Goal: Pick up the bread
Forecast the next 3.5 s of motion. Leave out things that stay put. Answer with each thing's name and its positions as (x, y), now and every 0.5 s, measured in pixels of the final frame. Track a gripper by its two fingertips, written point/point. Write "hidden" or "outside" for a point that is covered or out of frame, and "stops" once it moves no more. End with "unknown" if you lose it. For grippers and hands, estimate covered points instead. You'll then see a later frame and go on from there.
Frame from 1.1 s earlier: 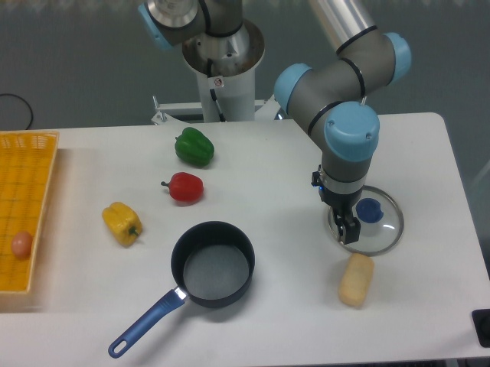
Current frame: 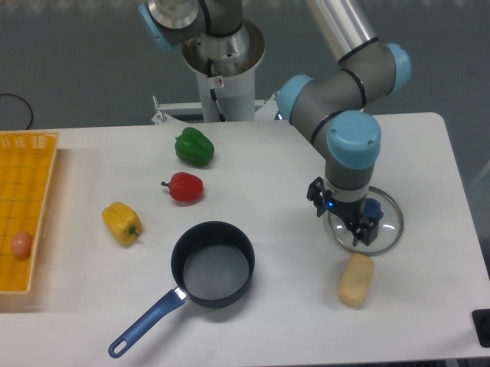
bread roll: (356, 280) (356, 280) (356, 280) (356, 280) (356, 280) (355, 279) (342, 271) (327, 265)
gripper: (355, 240)/(321, 215) (373, 264)/(333, 244) (378, 274)/(339, 255) (377, 277)/(338, 258) (376, 281)/(341, 264) (369, 275)/(354, 268) (357, 263)/(342, 256) (326, 254)/(311, 246)

